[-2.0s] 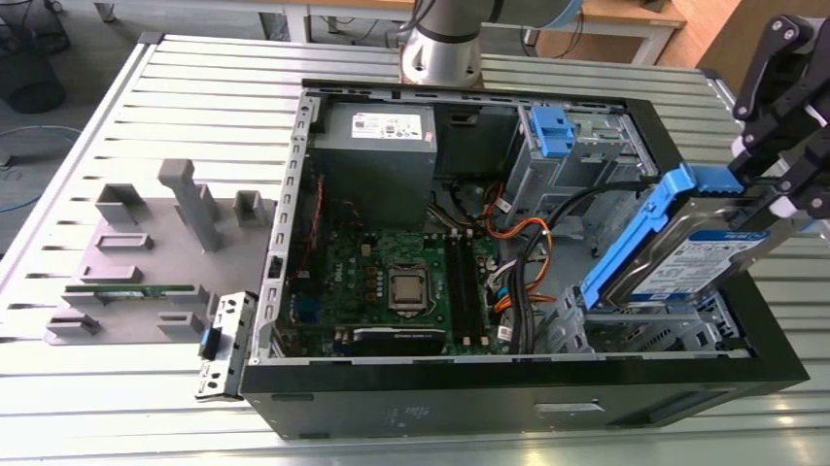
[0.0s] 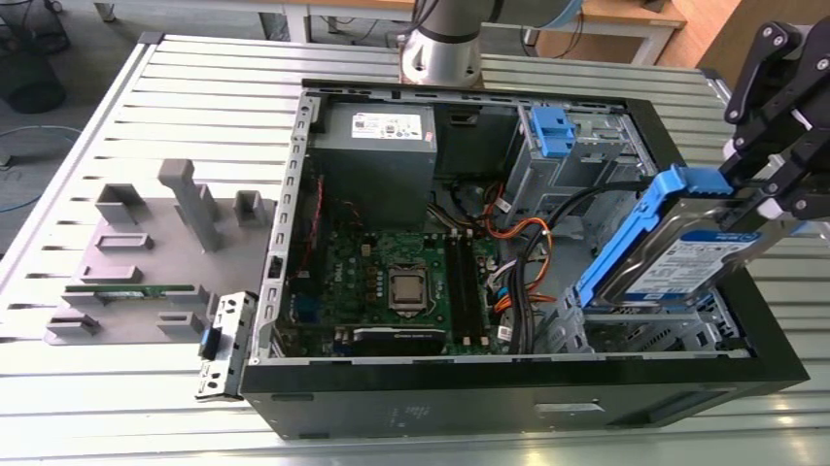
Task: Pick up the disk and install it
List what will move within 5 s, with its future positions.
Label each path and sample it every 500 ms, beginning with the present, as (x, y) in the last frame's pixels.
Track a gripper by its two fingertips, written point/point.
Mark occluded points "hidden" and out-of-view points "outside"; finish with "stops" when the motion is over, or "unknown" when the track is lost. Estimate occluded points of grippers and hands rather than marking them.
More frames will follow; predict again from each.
hard disk in blue caddy: (680, 243) (678, 245) (676, 247) (670, 253) (665, 260) (659, 266) (654, 272) (650, 278) (645, 283) (640, 289) (636, 294)
gripper: (715, 195)/(732, 224) (714, 196)/(730, 225) (712, 199)/(728, 228) (704, 208)/(720, 236) (697, 216)/(711, 244) (690, 224)/(704, 252) (683, 232)/(696, 259) (676, 239)/(689, 266) (670, 246)/(682, 273) (664, 252)/(676, 279) (658, 258)/(669, 285)

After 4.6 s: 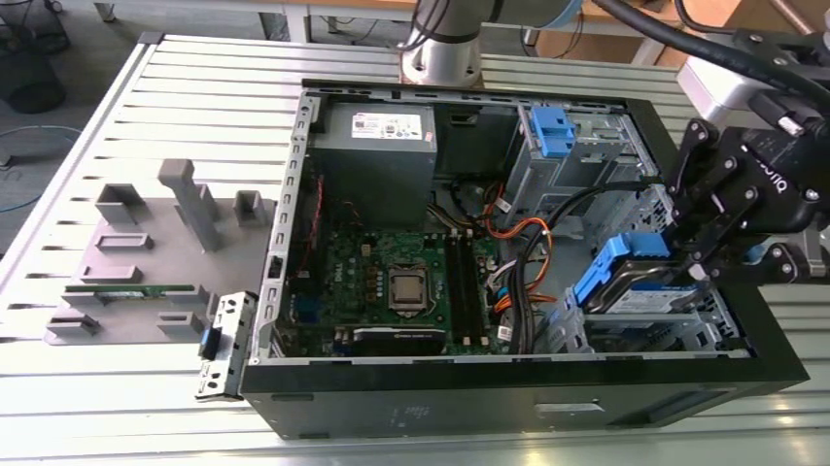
hard disk in blue caddy: (639, 290) (635, 296) (629, 303) (620, 313) (611, 323) stops
gripper: (663, 253)/(674, 280) (657, 260)/(668, 286) (651, 265)/(662, 291) (650, 267)/(661, 293) (650, 265)/(661, 294) (648, 263)/(662, 296) (647, 262)/(661, 295) (645, 259)/(658, 292) stops

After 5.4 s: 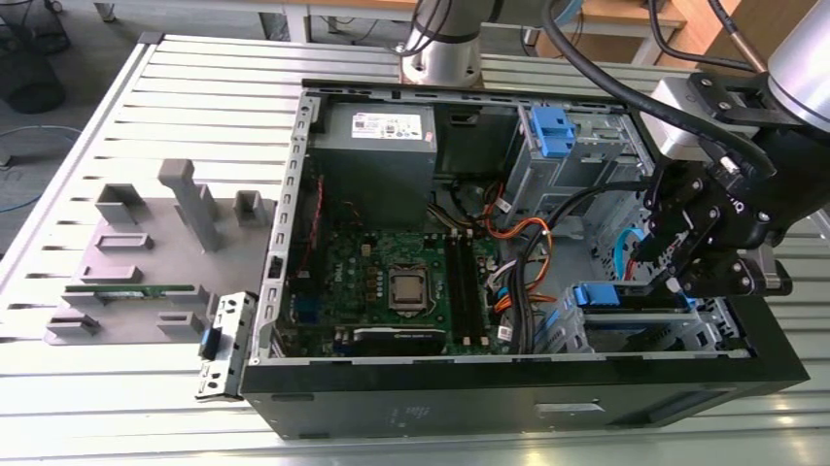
gripper: (642, 259)/(655, 291) (642, 258)/(655, 290) (646, 254)/(660, 286) (648, 251)/(662, 284) (649, 250)/(663, 283) (649, 248)/(663, 280) (647, 244)/(660, 276) (647, 241)/(660, 273) (651, 242)/(665, 274) stops

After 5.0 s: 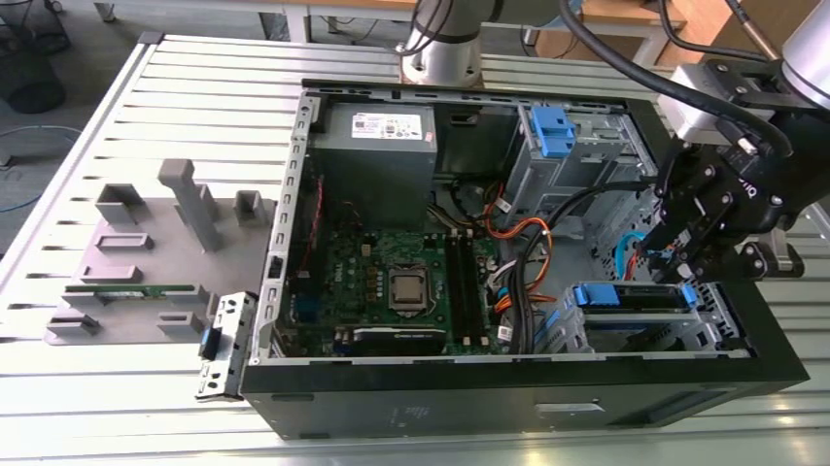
gripper: (652, 247)/(665, 278) (653, 249)/(666, 280) (653, 250)/(666, 281) (653, 250)/(666, 281) (655, 255)/(664, 277) (658, 263)/(660, 269) (658, 263)/(660, 269) (655, 265)/(657, 270) stops

